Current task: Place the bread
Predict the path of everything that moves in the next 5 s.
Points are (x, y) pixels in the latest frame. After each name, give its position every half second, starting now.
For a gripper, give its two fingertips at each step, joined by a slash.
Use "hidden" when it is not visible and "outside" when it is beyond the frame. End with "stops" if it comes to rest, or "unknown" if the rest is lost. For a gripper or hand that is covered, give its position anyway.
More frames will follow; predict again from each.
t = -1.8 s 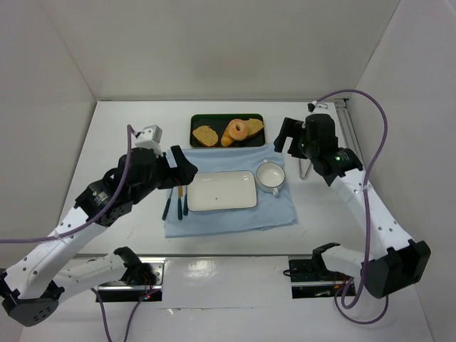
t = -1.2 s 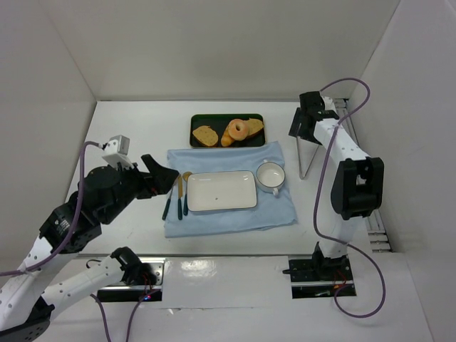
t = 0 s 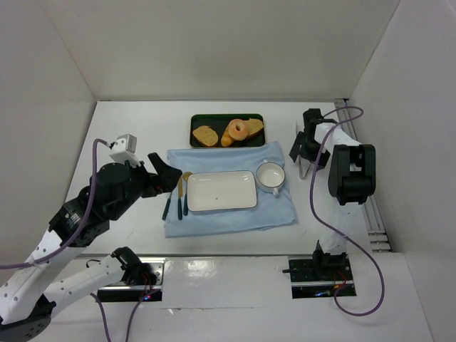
metal tongs: (306, 150) (306, 150) (305, 149) (306, 140) (306, 108) (277, 100) (264, 117) (261, 128) (261, 132) (260, 135) (259, 136)
robot's left gripper: (157, 174)/(181, 170) (157, 174)/(181, 170) (158, 174)/(182, 170) (160, 173)/(184, 169) (161, 172)/(185, 167) (162, 171)/(186, 166) (164, 169)/(189, 164) (169, 166)/(194, 163) stops
robot's right gripper: (297, 162)/(317, 170) (295, 158)/(315, 166) (296, 154)/(311, 160) (299, 153)/(312, 160) (303, 108)/(315, 116) (279, 96)/(292, 100) (261, 130)/(274, 132) (263, 129)/(277, 132) (262, 136)/(274, 138) (261, 141)/(273, 144) (260, 140)/(269, 143)

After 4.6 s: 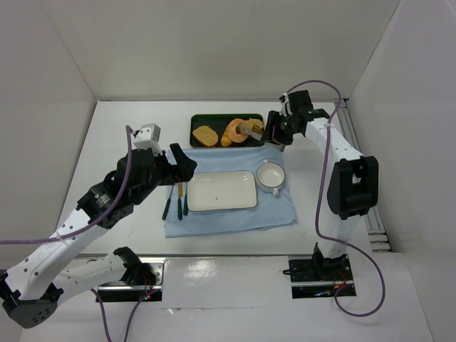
metal tongs: (260, 136) (259, 136) (265, 129) (269, 138) (260, 172) (248, 191) (242, 192) (242, 190) (243, 167) (269, 135) (298, 122)
orange bagel: (238, 130) (238, 130) (242, 118) (243, 123) (230, 160) (220, 184) stops
robot's left gripper: (171, 164)/(196, 162) (171, 164)/(196, 162) (171, 164)/(196, 161) (172, 163)/(197, 161) (168, 161)/(193, 159) (165, 159)/(190, 156) stops
robot's right gripper: (261, 141)/(272, 143) (260, 141)/(268, 143) (263, 137)/(270, 139) (271, 140)/(279, 141) (261, 179)/(270, 178) (249, 198)/(257, 195) (242, 199)/(251, 197) (242, 196)/(256, 193) (240, 173)/(257, 171) (263, 139)/(281, 140) (292, 126)/(310, 128)

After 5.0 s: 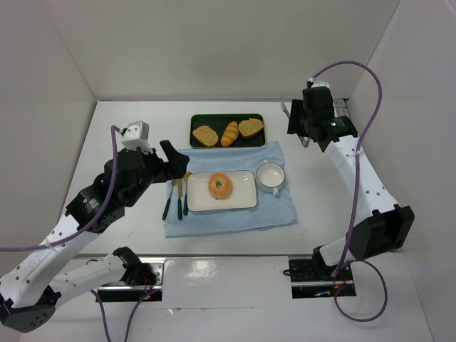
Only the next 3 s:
metal tongs: (297, 122) (312, 134) (310, 143) (309, 150) (306, 152) stops
robot's right gripper: (292, 126)/(310, 128) (309, 141)/(324, 145) (306, 151)/(320, 155) (303, 158)/(317, 161) (300, 158)/(313, 161) (298, 156)/(316, 159) (298, 140)/(321, 143)

